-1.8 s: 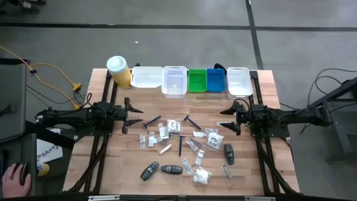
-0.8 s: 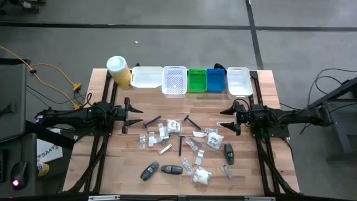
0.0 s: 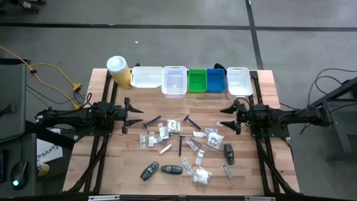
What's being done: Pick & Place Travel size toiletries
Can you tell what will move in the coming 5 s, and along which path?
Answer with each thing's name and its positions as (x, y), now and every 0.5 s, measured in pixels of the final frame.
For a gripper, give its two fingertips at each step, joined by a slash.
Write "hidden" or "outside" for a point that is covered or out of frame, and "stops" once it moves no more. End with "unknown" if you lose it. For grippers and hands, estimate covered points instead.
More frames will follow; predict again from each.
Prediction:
dark grey travel-size bottle: (229, 154) (229, 154) (229, 154) (229, 154) hidden hidden hidden hidden hidden hidden (236, 80)
robot's right gripper: (220, 122)/(220, 112) (220, 114)/(221, 109) (216, 119)/(223, 116) (219, 146)/(232, 145) (224, 160)/(238, 160) (224, 152)/(236, 150) (226, 153)/(233, 152) (229, 123)/(237, 123) (238, 84)/(246, 83) (238, 81)/(243, 75) (238, 83)/(239, 75)

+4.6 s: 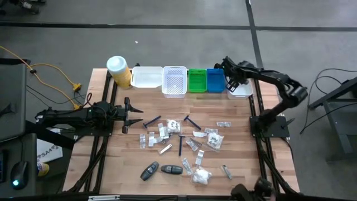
robot's left gripper: (143, 114)/(143, 121) (143, 114)/(143, 121) (143, 114)/(143, 121) (143, 114)/(143, 121) (143, 114)/(143, 121) (144, 114)/(143, 119) (142, 132)/(145, 137) (146, 153)/(149, 158) (148, 163)/(153, 170) (148, 162)/(153, 169) (142, 162)/(148, 168)
robot's right gripper: (237, 81)/(241, 75) (238, 83)/(240, 75) (237, 87)/(243, 77) (232, 102)/(241, 95) (226, 120)/(235, 114) (223, 133)/(231, 126) (223, 140)/(230, 132) (224, 144)/(230, 135) (225, 146)/(230, 136) stops

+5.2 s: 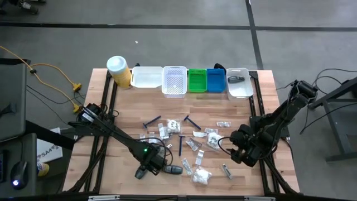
dark grey travel-size bottle: (143, 169) (141, 169) (166, 159) (181, 146) (195, 132) (209, 118) (213, 113) (216, 111) hidden hidden hidden
robot's left gripper: (141, 163)/(146, 167) (142, 162)/(147, 166) (162, 144)/(165, 151) (206, 114)/(207, 121) (216, 113)/(215, 120) (217, 112)/(215, 120) (217, 112)/(216, 120) (204, 100)/(204, 111) (182, 91)/(184, 100) (167, 89)/(169, 97) (165, 89)/(167, 98)
robot's right gripper: (227, 148)/(231, 137) (226, 147)/(230, 136) (222, 145)/(226, 134) (221, 132)/(227, 121) (216, 122)/(223, 111) (205, 121)/(211, 109) (203, 118)/(207, 111) (210, 110)/(214, 104) (233, 85)/(239, 81) (240, 86)/(244, 80) (246, 85)/(249, 78)

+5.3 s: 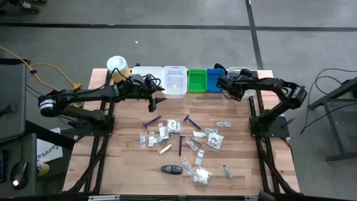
dark grey travel-size bottle: (172, 170) (172, 170) (172, 170) (172, 170) (172, 170) (172, 170) (172, 169) (172, 168) (177, 160) (184, 147) (192, 135)
robot's left gripper: (164, 90)/(166, 99) (162, 91)/(164, 100) (162, 109)/(161, 118) (163, 133)/(160, 143) (166, 149)/(161, 161) (173, 157)/(167, 172) (169, 160)/(164, 175) (170, 161)/(167, 171) (170, 162)/(168, 169) (182, 151)/(180, 157) (188, 130)/(187, 136)
robot's right gripper: (246, 85)/(249, 78) (239, 91)/(245, 84) (229, 106)/(234, 99) (222, 132)/(225, 125) (217, 159)/(219, 152) (215, 163)/(217, 157) (215, 163)/(217, 157) (215, 163)/(217, 157) (215, 163)/(217, 157) (211, 163)/(212, 157) (205, 152)/(206, 142)

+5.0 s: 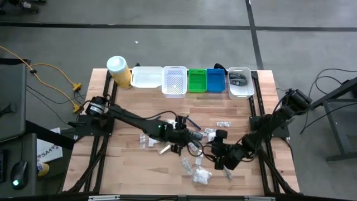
dark grey travel-size bottle: (192, 135) (192, 131) (192, 131) (193, 129) (196, 124) (214, 109) hidden hidden (240, 90) stops
robot's left gripper: (188, 130)/(187, 136) (188, 125)/(187, 131) (189, 125)/(188, 131) (188, 124)/(187, 132) (180, 113)/(179, 122) (169, 100)/(170, 109) (162, 96)/(164, 105) (156, 96)/(159, 105) stops
robot's right gripper: (205, 152)/(206, 142) (198, 137)/(200, 126) (194, 133)/(195, 124) (194, 133)/(195, 126) (200, 128)/(202, 121) (211, 113)/(215, 108) (231, 94)/(238, 92) (243, 92)/(250, 90) (243, 92)/(253, 90) (240, 90)/(250, 88) (229, 103)/(238, 100)

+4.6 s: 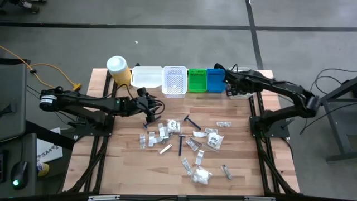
clear bag of cotton balls: (215, 141) (215, 141) (215, 141) (215, 141) (215, 141) (217, 132) (211, 124) (201, 118) (196, 115) (192, 114) (191, 113)
robot's left gripper: (157, 97)/(160, 106) (156, 97)/(159, 106) (156, 98)/(159, 107) (156, 98)/(159, 107) (156, 98)/(159, 107) (158, 100)/(160, 109) (167, 103)/(169, 112) (179, 107)/(180, 117) (188, 108)/(189, 121) (189, 108)/(191, 119) (189, 114)/(189, 115)
robot's right gripper: (239, 91)/(248, 89) (228, 108)/(235, 104) (220, 131)/(225, 124) (218, 139)/(223, 131) (218, 136)/(219, 135) (219, 132)/(219, 132) (213, 125)/(213, 125) (204, 118)/(204, 118) (200, 115)/(200, 115) (195, 113)/(195, 113) (195, 112)/(195, 112)

